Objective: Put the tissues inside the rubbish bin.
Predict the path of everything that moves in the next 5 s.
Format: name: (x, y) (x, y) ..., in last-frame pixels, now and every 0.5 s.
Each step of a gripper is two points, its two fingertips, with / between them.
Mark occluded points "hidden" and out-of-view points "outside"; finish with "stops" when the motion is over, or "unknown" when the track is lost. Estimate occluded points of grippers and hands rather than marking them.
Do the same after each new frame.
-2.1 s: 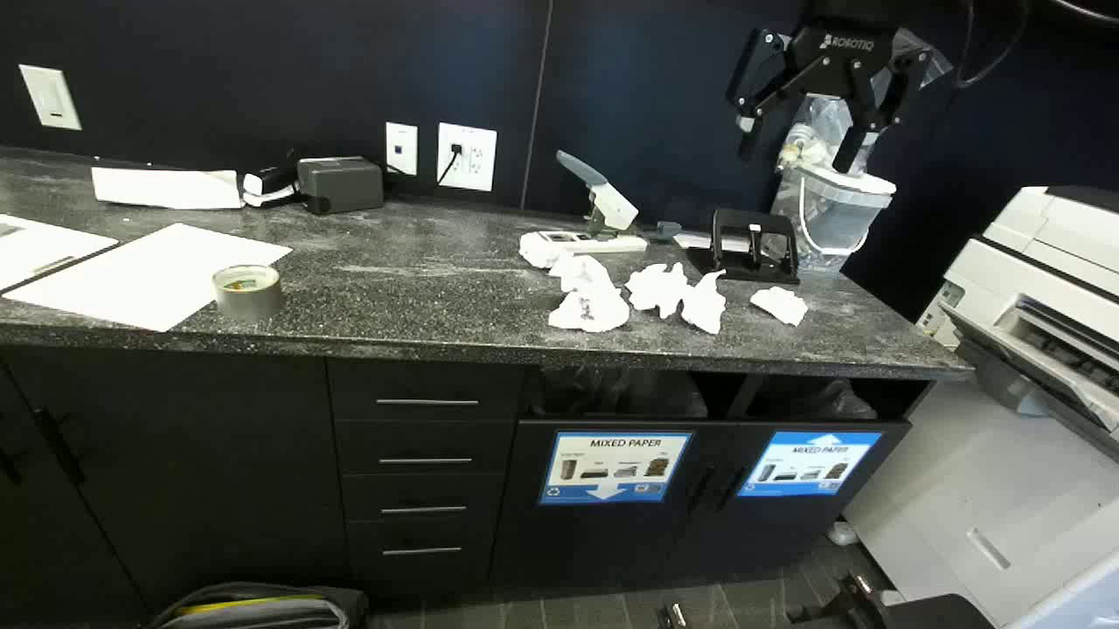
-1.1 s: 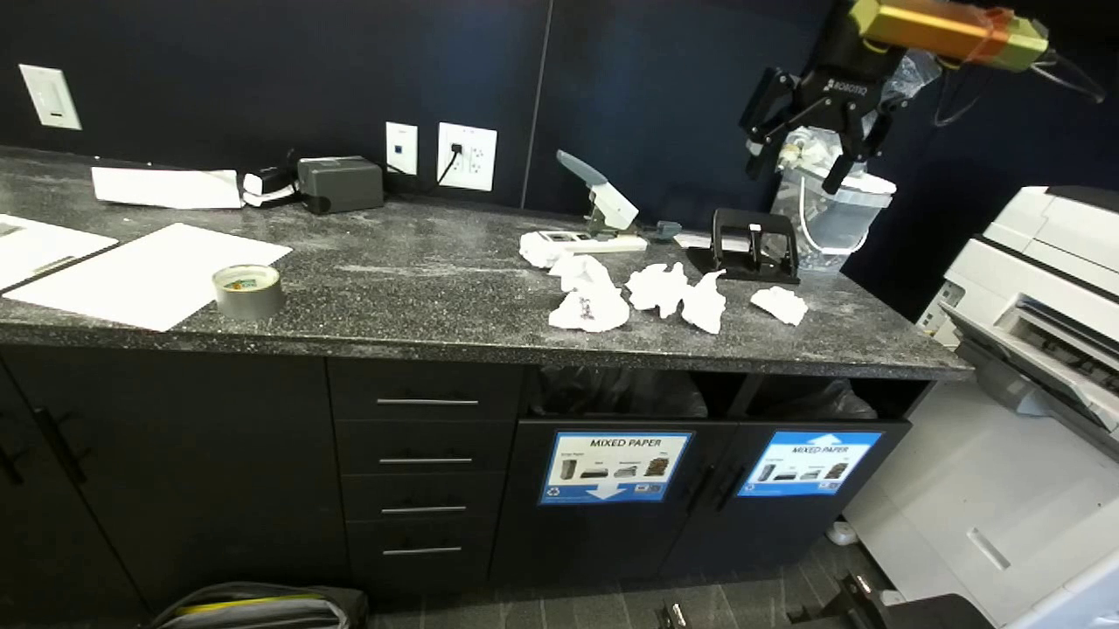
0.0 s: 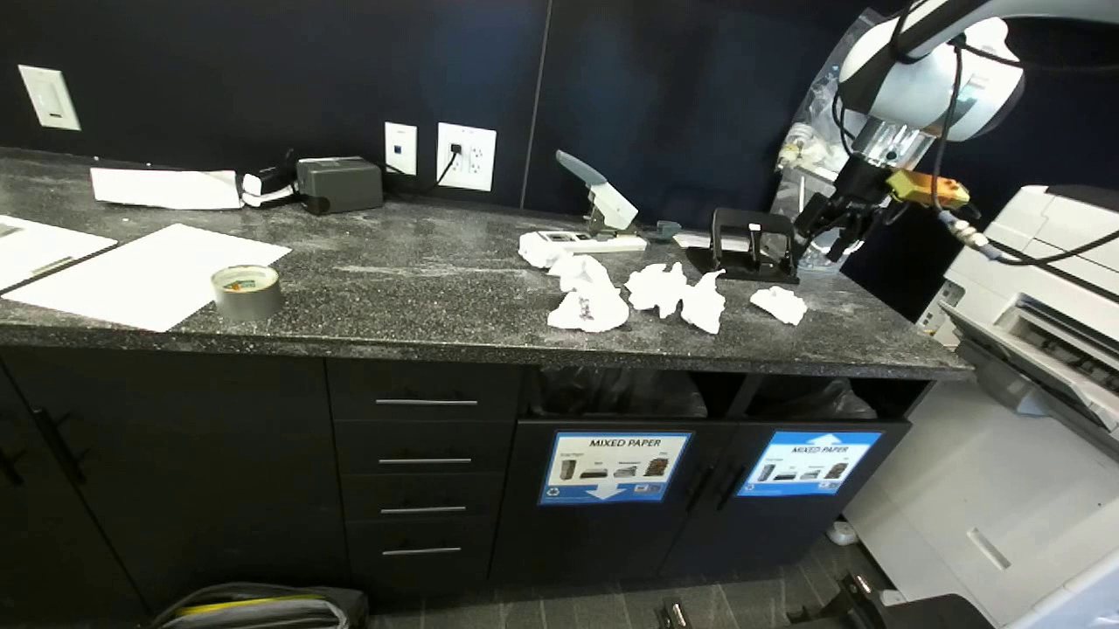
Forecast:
small crumpled white tissue: (780, 304) (780, 304) (780, 304) (780, 305) (786, 308) (794, 312) (803, 316) (821, 324) (839, 334) (830, 348) (833, 387)
gripper: (830, 259)/(797, 258) (824, 276)/(793, 277) (802, 293)/(772, 295) (803, 294)/(774, 300) (797, 312)/(771, 314) (789, 318)/(780, 318) (796, 327)/(793, 326) (830, 345)/(827, 344) (834, 356)/(830, 354) (823, 368)/(820, 366) (820, 405)/(816, 403)

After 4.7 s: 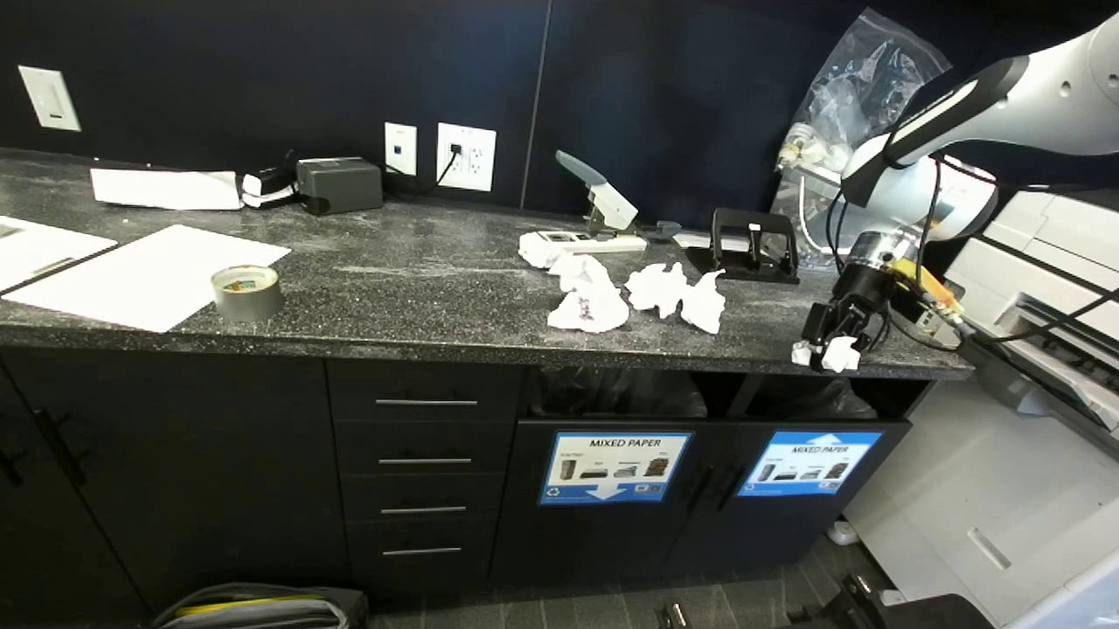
small crumpled white tissue: (827, 353) (835, 404) (845, 416) (847, 425) (834, 419) (818, 410) (808, 411) (802, 409) stops
gripper: (818, 374)/(815, 372) (824, 418)/(820, 417) (833, 424)/(831, 424) (835, 438)/(832, 438) (821, 415)/(818, 414) (804, 410)/(801, 409) (799, 407)/(796, 406) (788, 403)/(785, 403) stops

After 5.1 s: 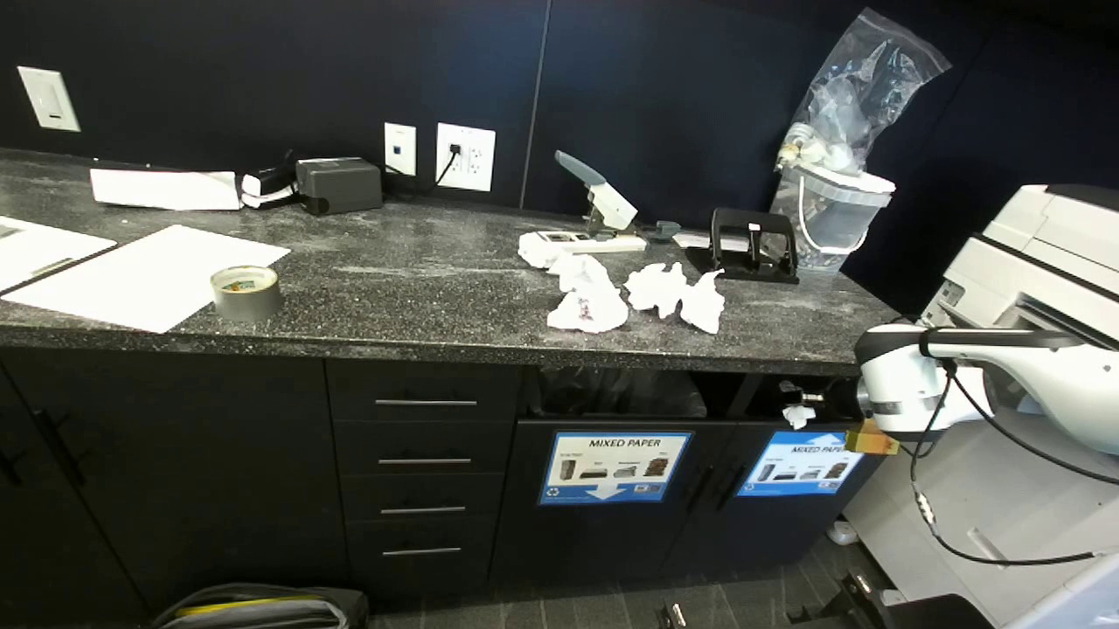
gripper: (784, 402)/(782, 402) (791, 399)/(776, 398) (802, 398)/(769, 394) (803, 407)/(767, 402) (792, 419)/(756, 411) (793, 380)/(759, 364) (801, 270)/(766, 249) (768, 267)/(728, 251) (745, 290)/(706, 279) (736, 297)/(697, 286) (723, 300)/(683, 288)

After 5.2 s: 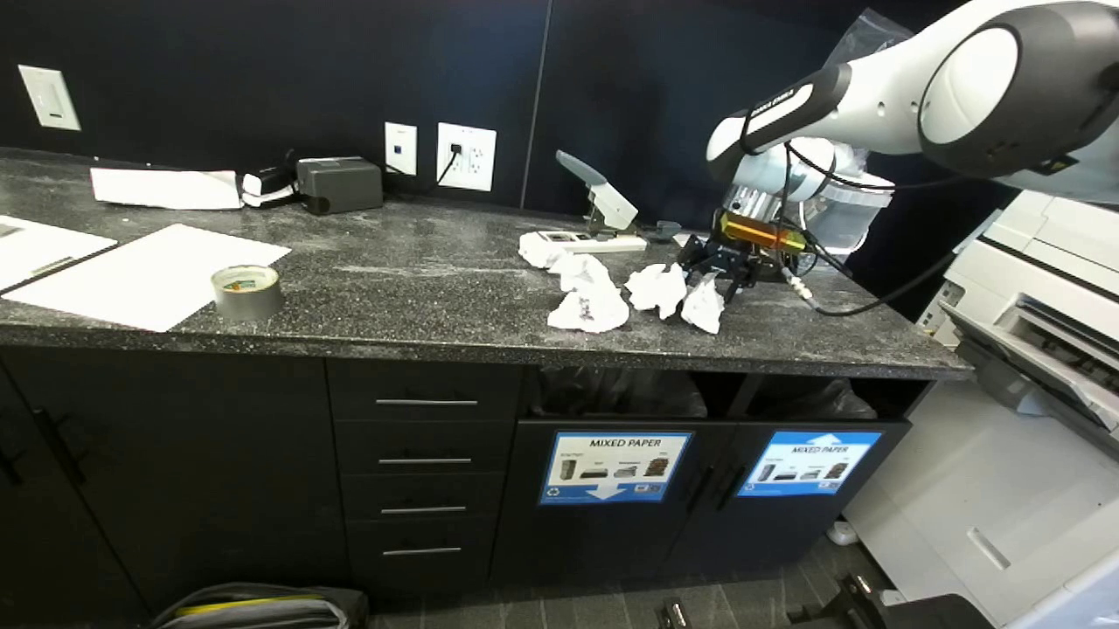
crumpled white tissue: (703, 304) (712, 310) (719, 314) (723, 310) (717, 320) (702, 347) (685, 375) (659, 406) (660, 417) (661, 427) (660, 437)
gripper: (726, 301)/(685, 290) (733, 311)/(699, 303) (719, 319)/(708, 316) (727, 311)/(719, 310) (723, 316)/(716, 315) (703, 351)/(695, 350) (684, 377)/(677, 376) (661, 407)/(654, 407) (670, 430)/(664, 431) (665, 433)/(659, 435) (659, 444)/(654, 446)

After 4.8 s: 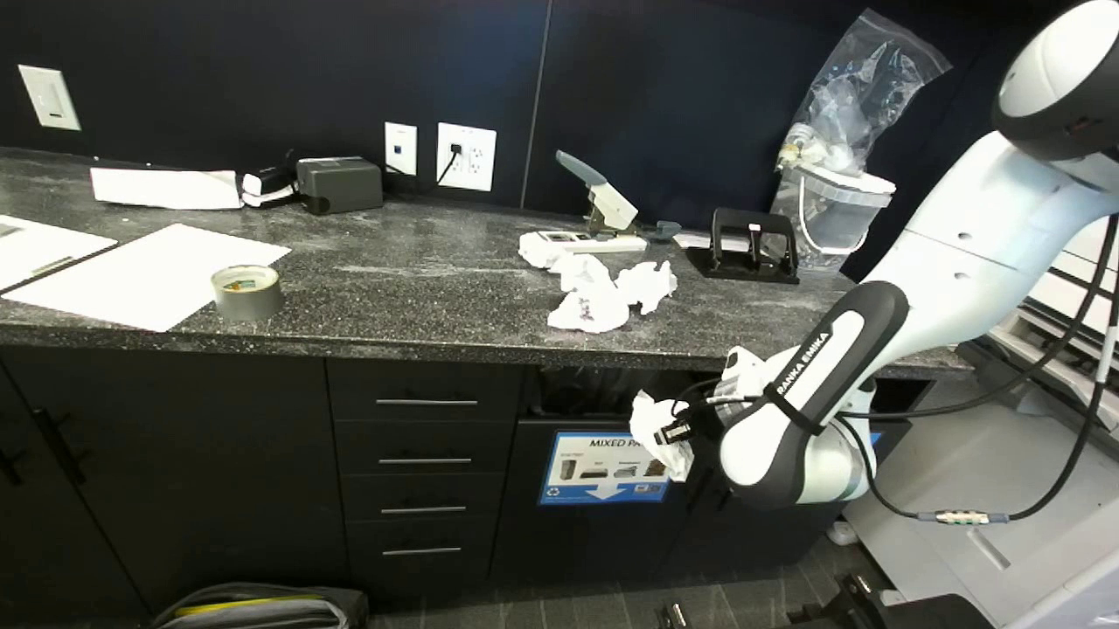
crumpled white tissue: (661, 433) (659, 441) (650, 419) (643, 403) (640, 401) (636, 399) (633, 397) (628, 395) hidden hidden hidden
gripper: (660, 436)/(655, 438) (657, 444)/(652, 446) (647, 419)/(641, 421) (639, 400)/(633, 401) (635, 397)/(630, 398) (634, 386)/(628, 388) (631, 381)/(625, 382) (633, 381)/(621, 383) (644, 383)/(612, 389) (645, 383)/(608, 390) (635, 400)/(597, 405)

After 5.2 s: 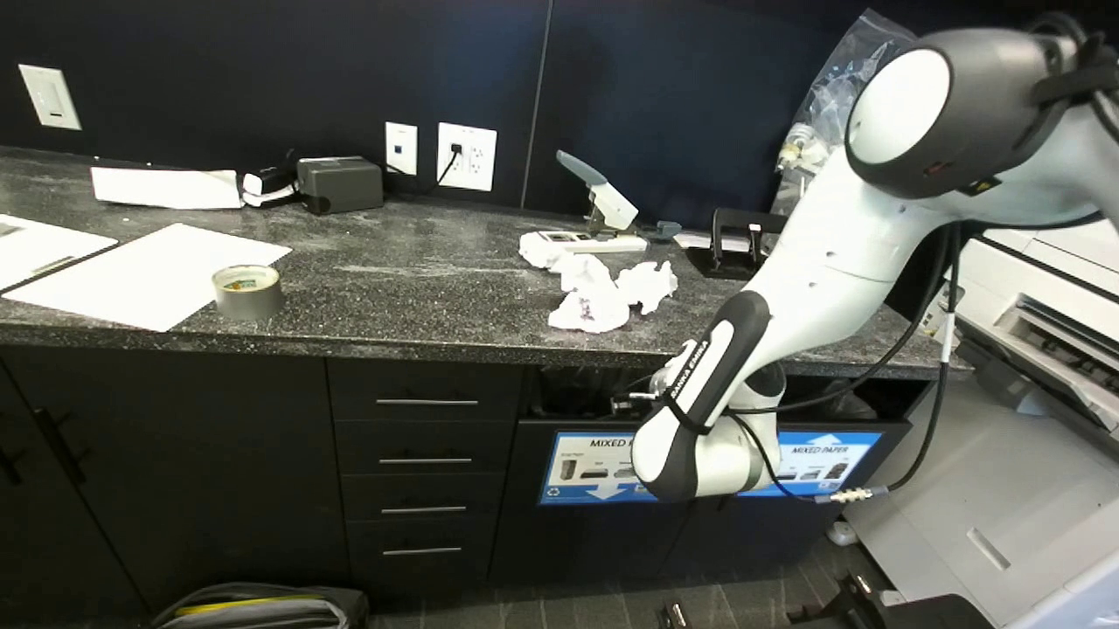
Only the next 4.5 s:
gripper: (637, 411)/(596, 415) (637, 402)/(591, 402) (659, 319)/(612, 315) (693, 239)/(651, 235) (678, 255)/(636, 247) (668, 273)/(627, 262) (664, 288)/(622, 277) (666, 294)/(626, 286) (656, 299)/(639, 297) (658, 299)/(652, 298)

